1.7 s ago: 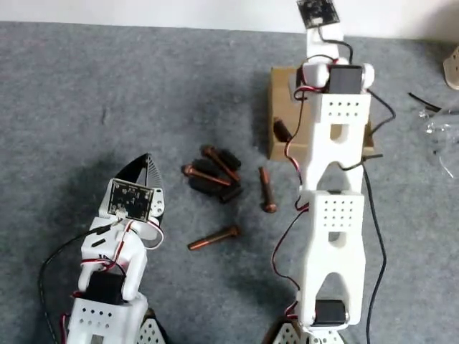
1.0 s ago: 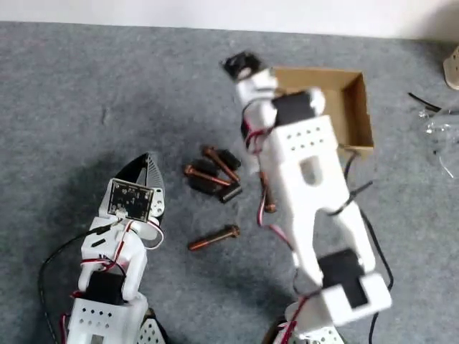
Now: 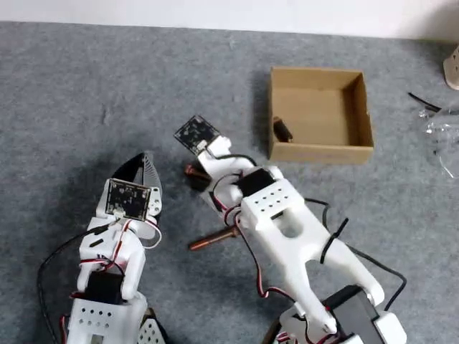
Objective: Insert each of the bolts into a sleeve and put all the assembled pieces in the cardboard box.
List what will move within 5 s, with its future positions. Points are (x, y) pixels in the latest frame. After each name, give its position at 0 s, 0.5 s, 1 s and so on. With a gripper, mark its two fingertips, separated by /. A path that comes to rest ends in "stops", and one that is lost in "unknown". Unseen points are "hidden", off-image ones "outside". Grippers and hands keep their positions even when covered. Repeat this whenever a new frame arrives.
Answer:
right gripper: (214, 185)/(228, 173) (216, 193)/(227, 180) (226, 195)/(235, 182) (228, 195)/(237, 182) (233, 188)/(241, 175) (236, 198)/(242, 184) (236, 200)/(242, 185) (236, 199)/(241, 184) (235, 198)/(240, 183) (234, 196)/(242, 182) (233, 191)/(246, 181)

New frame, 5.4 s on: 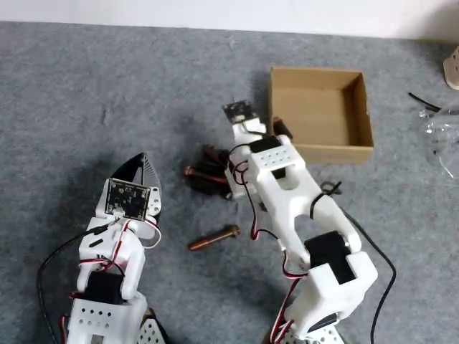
black sleeve: (231, 191) hidden hidden (237, 194) (242, 191) (261, 189) (283, 187) (299, 185) stops
left gripper: (143, 152)/(146, 153) (142, 151)/(145, 152) (142, 151)/(145, 152) (142, 151)/(145, 152) (142, 151)/(145, 152) (160, 161)/(164, 162) (183, 173)/(187, 174) (198, 186)/(202, 188) (200, 208)/(209, 215) (200, 221)/(213, 235) (208, 227)/(217, 242)
right gripper: (232, 190)/(248, 183) (226, 190)/(244, 186) (225, 191)/(241, 191) (231, 190)/(242, 195) (236, 188)/(248, 193) (255, 186)/(267, 190) (276, 185)/(290, 188) (291, 183)/(306, 185) stops

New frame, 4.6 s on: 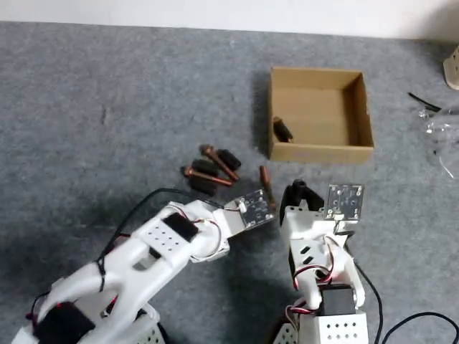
black sleeve: (299, 188) (299, 188) (299, 189) (299, 189) (299, 188) (296, 176) (274, 179) (259, 185) (244, 191) (239, 187) (236, 188)
copper bolt: hidden hidden hidden hidden hidden (207, 168) (198, 150) (216, 161) (234, 172) (207, 159) (210, 162)
left gripper: (200, 223)/(214, 238) (210, 228)/(218, 243) (213, 231)/(218, 241) (207, 218)/(213, 225) (195, 192)/(202, 196) (202, 160)/(211, 165) (186, 137)/(201, 142) (203, 149)/(218, 155) (219, 162)/(236, 168) (192, 148)/(207, 149) (195, 152)/(211, 153)
right gripper: (291, 186)/(306, 187) (291, 186)/(306, 187) (292, 187)/(307, 188) (291, 187)/(307, 188) (291, 186)/(306, 187) (288, 171)/(302, 171) (267, 175)/(280, 173) (251, 180)/(265, 176) (236, 185)/(250, 179) (230, 182)/(243, 176) (228, 183)/(240, 177)

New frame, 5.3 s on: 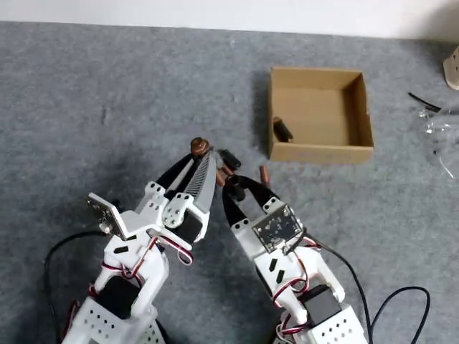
black sleeve: (235, 188) (234, 192) (233, 196) (228, 199) (228, 202) (232, 200) (237, 198) (238, 198) (246, 199) (255, 193) (263, 188)
copper bolt: (210, 162) (214, 165) (218, 168) (214, 168) (218, 176) (225, 185) (230, 191) (233, 192) (244, 195) (254, 191) (263, 187)
left gripper: (196, 151)/(212, 153) (200, 154)/(216, 156) (204, 156)/(220, 160) (201, 155)/(216, 158) (206, 163)/(220, 165) (212, 173)/(227, 175) (217, 181)/(232, 183) (212, 180)/(236, 185) (194, 172)/(253, 191) (187, 164)/(234, 182) (182, 163)/(188, 165)
right gripper: (227, 183)/(240, 177) (225, 187)/(238, 180) (224, 190)/(236, 184) (220, 193)/(232, 186) (219, 196)/(232, 189) (224, 194)/(236, 188) (228, 192)/(241, 186) (229, 192)/(242, 186) (236, 189)/(249, 183) (245, 186)/(259, 180) (253, 182)/(268, 176)

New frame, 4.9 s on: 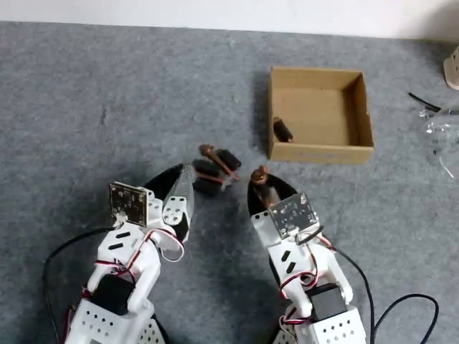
black sleeve: (262, 188) (268, 188) (271, 187) (275, 183) (280, 176) (290, 134) (295, 112) (294, 119) (292, 126) stops
copper bolt: (262, 187) (268, 186) (271, 185) (275, 180) (280, 173) (290, 131) (295, 110) (294, 118) (293, 126) stops
left gripper: (182, 163)/(189, 165) (180, 163)/(184, 163) (168, 160)/(172, 161) (162, 159)/(166, 161) stops
right gripper: (252, 182)/(266, 176) (258, 182)/(273, 177) (262, 181)/(277, 176) (267, 177)/(282, 172) (272, 170)/(287, 166) (284, 129)/(298, 126) (289, 108)/(305, 106) (288, 115)/(307, 114) (287, 123)/(309, 122) (270, 137)/(291, 134) (242, 156)/(261, 149)

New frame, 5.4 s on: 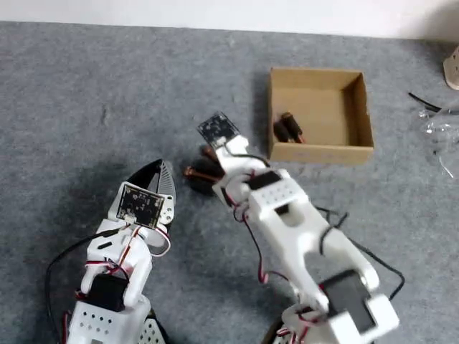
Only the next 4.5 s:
right gripper: (219, 171)/(236, 161) (215, 161)/(232, 150) (218, 163)/(235, 151) (222, 164)/(239, 153) (218, 164)/(236, 153) (216, 164)/(234, 153) (217, 163)/(233, 153) (220, 161)/(233, 153) (227, 157)/(240, 150) (225, 160)/(238, 153)

